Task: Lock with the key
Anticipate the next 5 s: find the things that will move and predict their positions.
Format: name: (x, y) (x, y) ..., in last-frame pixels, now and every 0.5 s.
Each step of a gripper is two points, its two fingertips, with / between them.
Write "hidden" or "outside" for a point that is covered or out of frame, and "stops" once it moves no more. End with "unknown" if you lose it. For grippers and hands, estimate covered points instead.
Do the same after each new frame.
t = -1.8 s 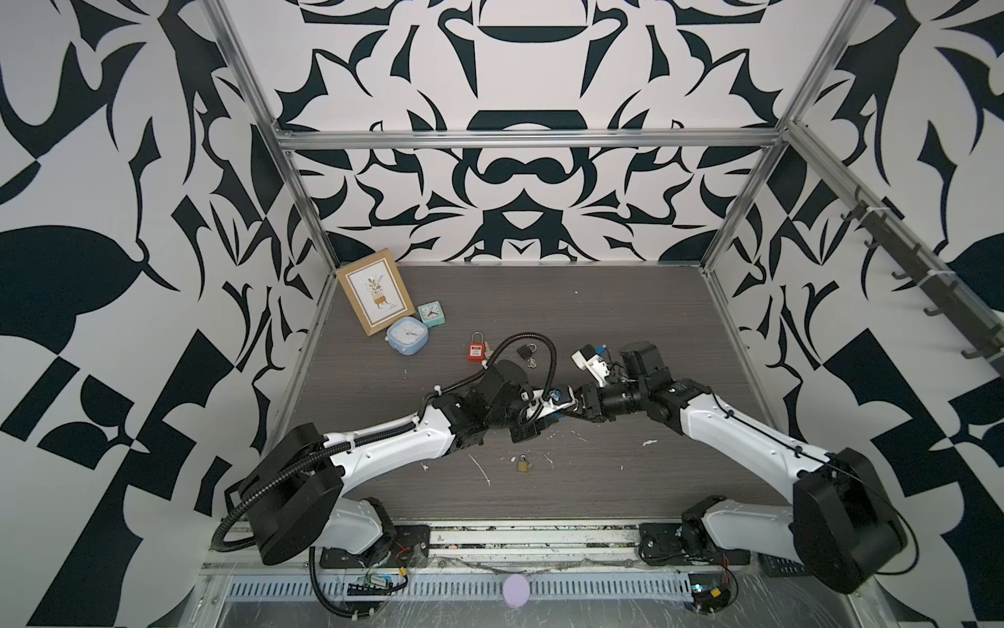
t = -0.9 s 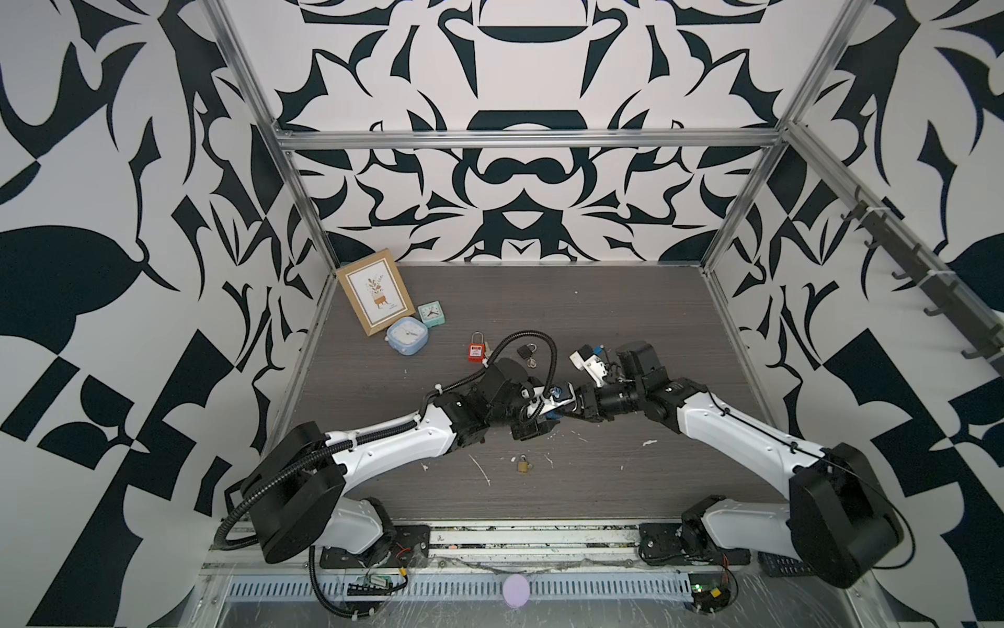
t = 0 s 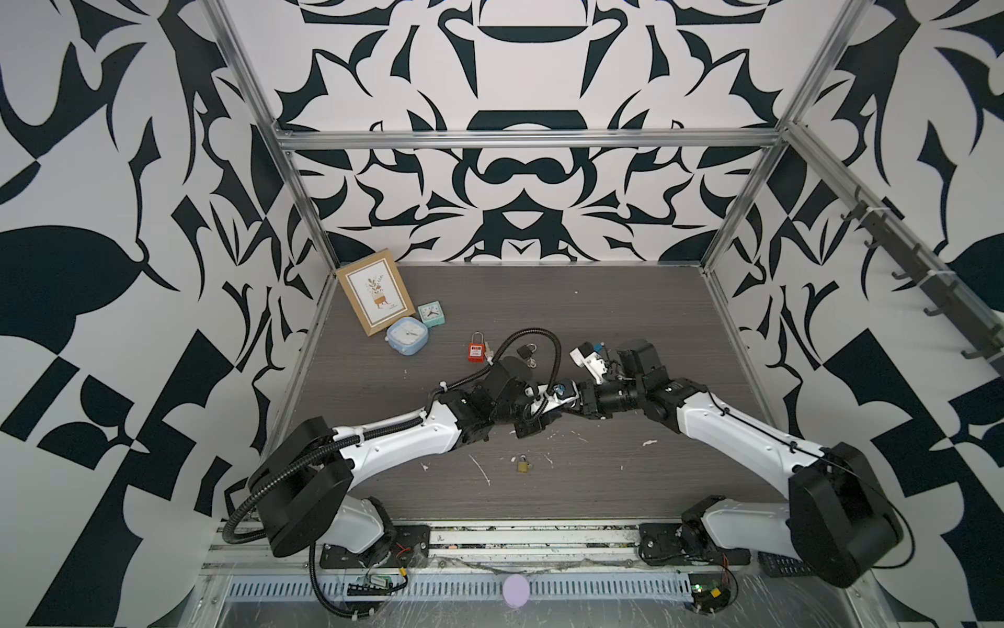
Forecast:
blue padlock: (559, 411) hidden hidden hidden hidden hidden hidden hidden hidden hidden (541, 377)
robot's left gripper: (553, 397)/(559, 414) (551, 396)/(556, 414) (549, 402)/(552, 420) (548, 403)/(551, 421) (548, 401)/(550, 418) (544, 399)/(547, 416) (542, 396)/(546, 413) (541, 391)/(546, 407) (540, 388)/(545, 404) (542, 384)/(548, 400) (539, 362)/(550, 375)
robot's right gripper: (553, 406)/(556, 406) (556, 401)/(563, 403) (566, 404)/(572, 406) (565, 406)/(567, 407) (564, 404)/(564, 404) (558, 403)/(558, 403) (554, 400)/(555, 400) (552, 394)/(552, 395) (547, 393)/(547, 393) (550, 388)/(550, 388) (568, 367)/(579, 366)

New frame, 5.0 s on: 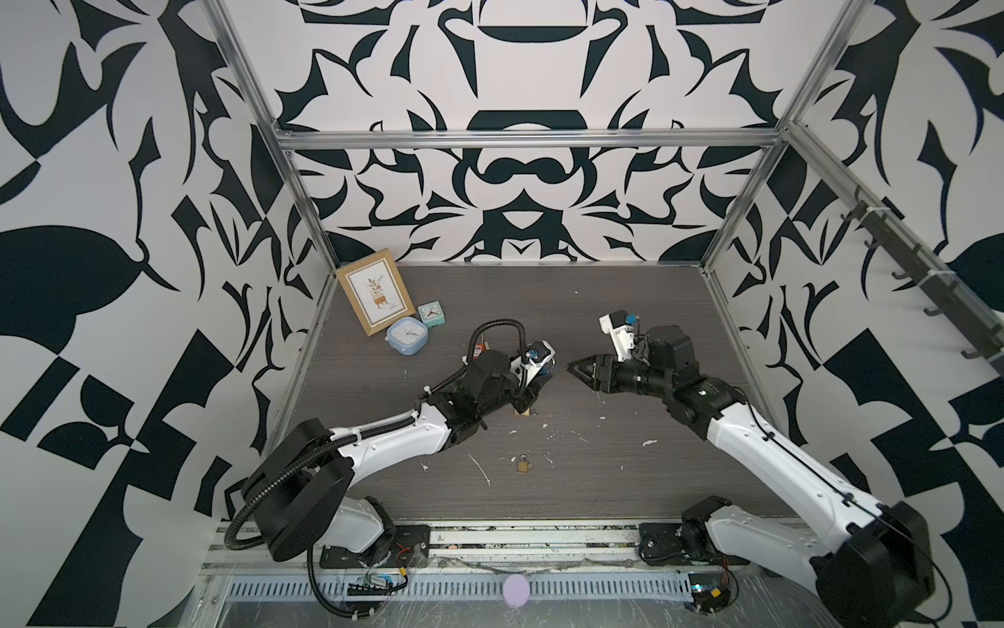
blue padlock: (541, 377) hidden hidden hidden hidden hidden hidden hidden hidden (574, 460) (576, 463)
robot's left gripper: (538, 362)/(550, 375) (514, 356)/(527, 354) (522, 371)/(528, 360) (521, 371)/(527, 359) (521, 372)/(527, 360) (519, 372)/(525, 360) (511, 368)/(518, 356) (461, 339)/(473, 329) (545, 435)/(561, 435) (570, 460)/(586, 461) (571, 468)/(587, 468)
robot's right gripper: (568, 367)/(579, 366) (583, 373)/(593, 369) (550, 380)/(559, 377) (536, 380)/(544, 378) (532, 376)/(535, 375) (529, 374)/(529, 374) (529, 374)/(529, 374) (555, 395)/(556, 395) (612, 402)/(612, 402) (619, 414)/(619, 414) (619, 415)/(620, 415)

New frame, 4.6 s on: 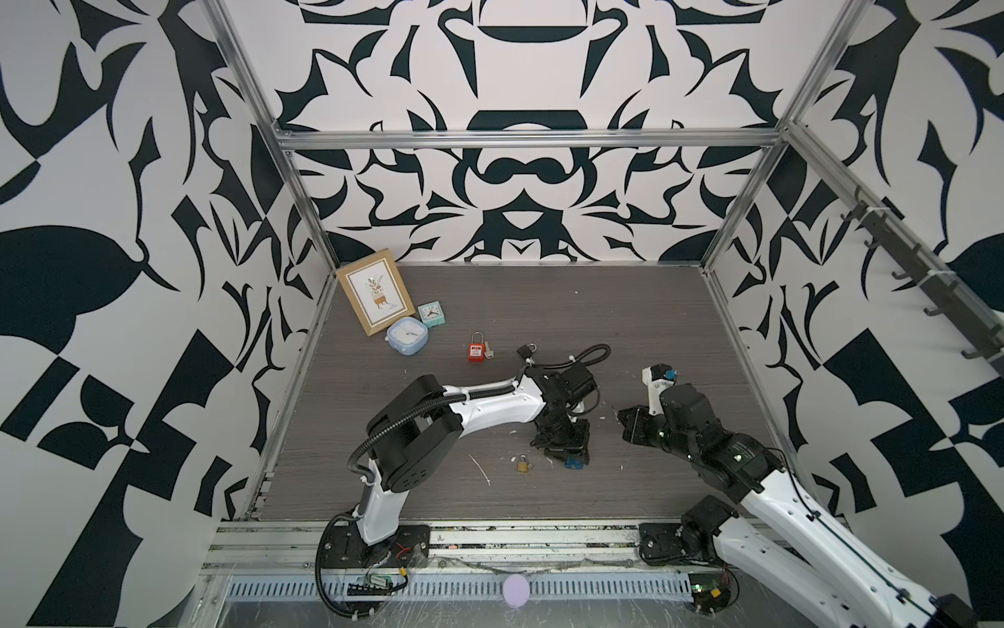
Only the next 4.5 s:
robot's left gripper: (570, 462)/(586, 463) (571, 468)/(587, 469) (570, 467)/(590, 467) (537, 372)/(570, 376) (462, 344)/(501, 345) (458, 343)/(498, 343) (418, 334)/(462, 329) (316, 404)/(357, 379) (350, 378)/(390, 365) (378, 360)/(416, 357)
robot's right gripper: (619, 414)/(620, 414) (619, 415)/(620, 415) (619, 417)/(619, 417) (613, 448)/(614, 448) (601, 471)/(601, 471) (595, 470)/(600, 472) (600, 433)/(620, 437) (647, 358)/(685, 364) (672, 367)/(709, 378) (642, 362)/(681, 366)

